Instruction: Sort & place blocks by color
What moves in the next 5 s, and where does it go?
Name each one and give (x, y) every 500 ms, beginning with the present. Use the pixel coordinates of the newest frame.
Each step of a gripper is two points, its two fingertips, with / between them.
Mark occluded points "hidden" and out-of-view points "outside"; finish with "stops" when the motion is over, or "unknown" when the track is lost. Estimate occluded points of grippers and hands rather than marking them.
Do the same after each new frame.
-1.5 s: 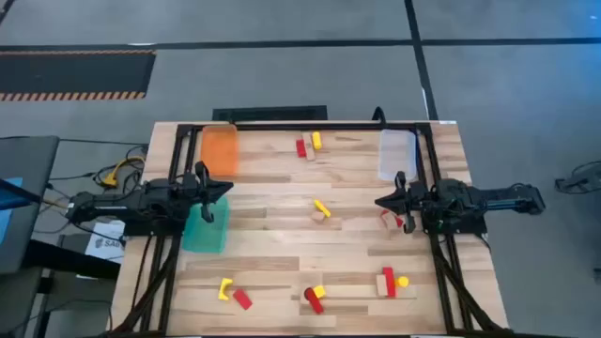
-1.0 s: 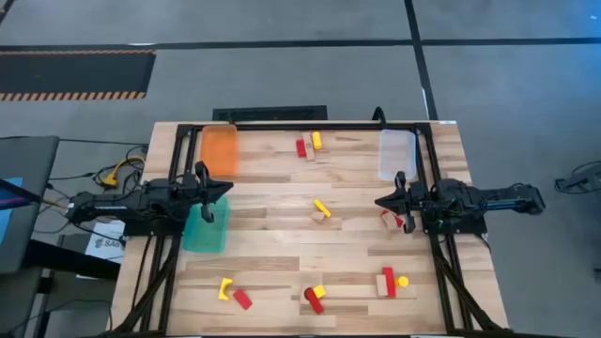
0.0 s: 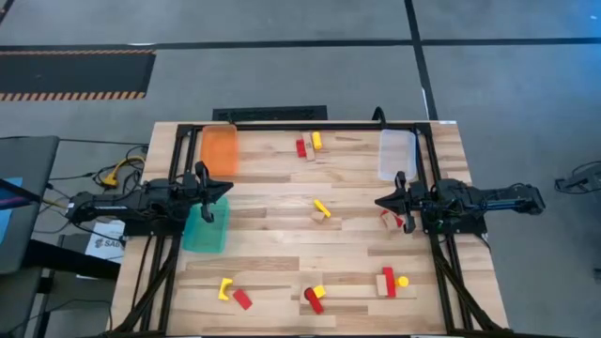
robot's left gripper: (235, 186)/(235, 186) (235, 185)/(235, 185) (235, 192)/(235, 192) (223, 178)/(223, 178) (225, 150)/(225, 150) (256, 151)/(256, 152) (268, 146)/(272, 158) (267, 133)/(278, 155) stops
robot's right gripper: (374, 202)/(374, 200) (374, 202)/(374, 200) (374, 202)/(374, 200) (374, 201)/(374, 199) (393, 169)/(393, 168) (360, 176)/(360, 174) (364, 204)/(371, 198) (380, 222)/(398, 210) (383, 224)/(400, 214) (386, 222)/(394, 218) (371, 193)/(377, 190)

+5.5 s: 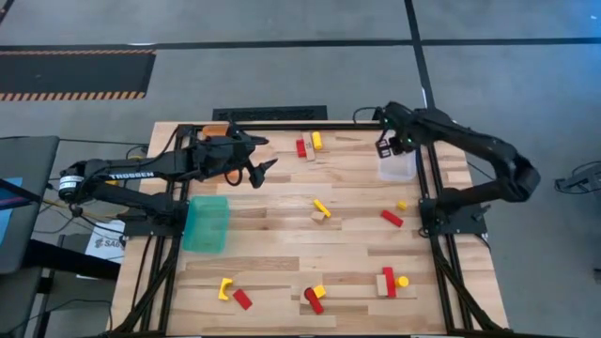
red rectangular block: (392, 218) (392, 218) (392, 218) hidden hidden hidden (392, 218) (345, 193) (329, 181) (314, 190) (314, 189)
robot's left gripper: (265, 140)/(276, 159) (257, 149)/(269, 166) (257, 150)/(269, 167) (259, 151)/(270, 169) (263, 151)/(273, 170) (266, 148)/(276, 167) (267, 151)/(276, 170) (280, 165)/(286, 170) (302, 185)/(310, 177) (310, 189)/(319, 183) (313, 189)/(317, 187)
robot's right gripper: (396, 149)/(402, 147) (392, 156)/(400, 152) (389, 154)/(404, 147) (375, 174)/(389, 165) (382, 219)/(393, 206) (390, 222)/(401, 209) (386, 226)/(392, 218) (342, 195)/(344, 192) (327, 186)/(328, 183) (316, 195)/(317, 192) (316, 193)/(316, 189)

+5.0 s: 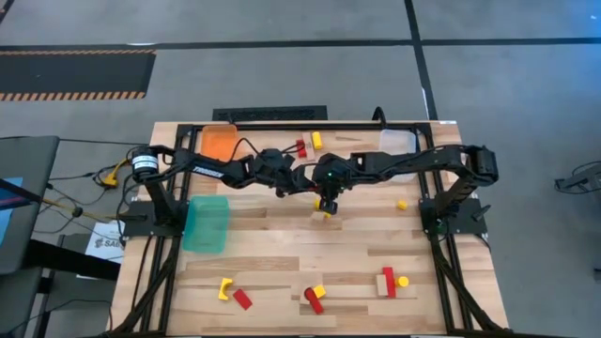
red rectangular block: (314, 189) hidden (315, 189) hidden (221, 152) (221, 153) hidden hidden hidden hidden hidden
yellow cylinder: (402, 282) (402, 282) (402, 282) (402, 282) (402, 282) (402, 282) (402, 282) (402, 282) (402, 282) (402, 282) (393, 259)
robot's left gripper: (313, 189)/(317, 187) (314, 189)/(315, 188) (296, 171)/(297, 171) (228, 135)/(230, 136) (212, 142)/(216, 144) (207, 139)/(221, 148) (258, 151)/(264, 163) (276, 168)/(278, 180) stops
robot's right gripper: (316, 193)/(316, 189) (316, 193)/(317, 189) (330, 194)/(334, 178) (329, 185)/(334, 169) (323, 183)/(329, 167) (323, 182)/(330, 167) (344, 204)/(354, 190) (379, 260)/(393, 247) (392, 287)/(410, 278) (396, 289)/(412, 280) (398, 288)/(409, 282)

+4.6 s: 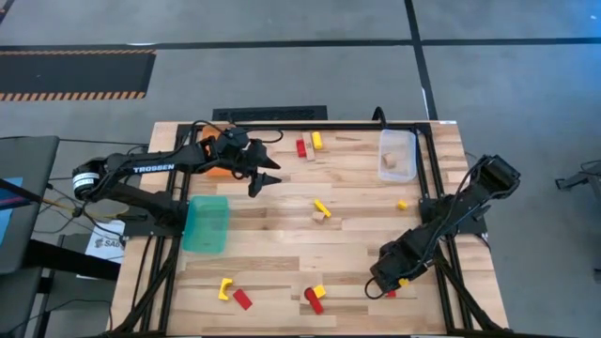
yellow cylinder: (402, 282) (391, 253) (381, 224) (351, 198) (331, 177) (300, 156) (282, 150) (275, 149) (262, 150) (205, 206) (207, 219)
robot's left gripper: (280, 168)/(281, 180) (280, 168)/(281, 179) (285, 166)/(285, 177) (295, 162)/(296, 176) (296, 155)/(293, 171) (288, 143)/(285, 159) (283, 138)/(279, 156) (282, 142)/(281, 150) (267, 147)/(266, 152) (207, 204)/(211, 206) (208, 216)/(213, 218)
robot's right gripper: (395, 288)/(412, 279) (400, 287)/(407, 283) (387, 239)/(393, 237) (350, 202)/(354, 198) (331, 185)/(331, 178) (302, 162)/(298, 156) (284, 158)/(281, 153) (285, 158)/(281, 154) (290, 157)/(283, 151) (284, 172)/(284, 165) (292, 187)/(293, 180)

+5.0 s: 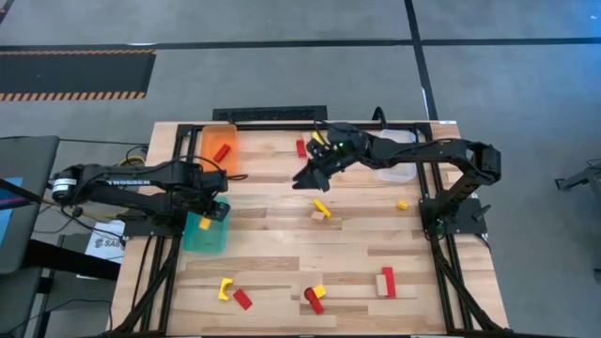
yellow cylinder: (207, 219) (212, 223) (217, 228) stops
flat yellow bar: (322, 207) (322, 207) (322, 207) (322, 207) hidden (327, 200) (350, 159) (370, 132) stops
robot's left gripper: (208, 216)/(213, 218) (209, 214)/(224, 217) (287, 202)/(288, 215) (320, 213)/(315, 227) (331, 211)/(326, 225) (325, 211)/(320, 222) (330, 213)/(326, 223) (328, 190)/(328, 201) (315, 179)/(315, 195) (310, 178)/(317, 194) (310, 185)/(318, 200)
robot's right gripper: (292, 187)/(293, 180) (313, 190)/(314, 179) (335, 209)/(338, 194) (345, 218)/(353, 205) (348, 224)/(357, 211) (350, 223)/(358, 209) (349, 222)/(358, 208) (351, 218)/(361, 204) (374, 175)/(385, 165) (371, 188)/(382, 177) (370, 189)/(381, 178)

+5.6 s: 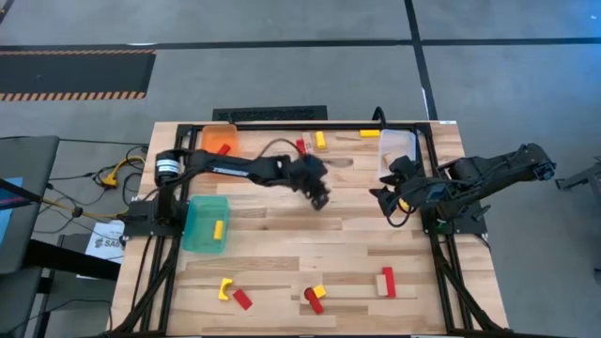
robot's left gripper: (327, 184)/(330, 188) (371, 164)/(373, 167) (388, 150)/(392, 154) (389, 156)/(391, 161) (393, 157)/(394, 163) (393, 160)/(395, 171) (381, 146)/(383, 158) (337, 168)/(336, 179) (344, 172)/(340, 183) (338, 171)/(336, 181) (335, 175)/(335, 180)
robot's right gripper: (368, 191)/(379, 180) (360, 190)/(367, 179) (361, 193)/(368, 183) (359, 187)/(366, 177) (359, 187)/(366, 176) (358, 183)/(365, 173) (360, 187)/(365, 176) (360, 180)/(364, 166) (358, 196)/(358, 179) (352, 192)/(354, 177) (352, 185)/(354, 171)

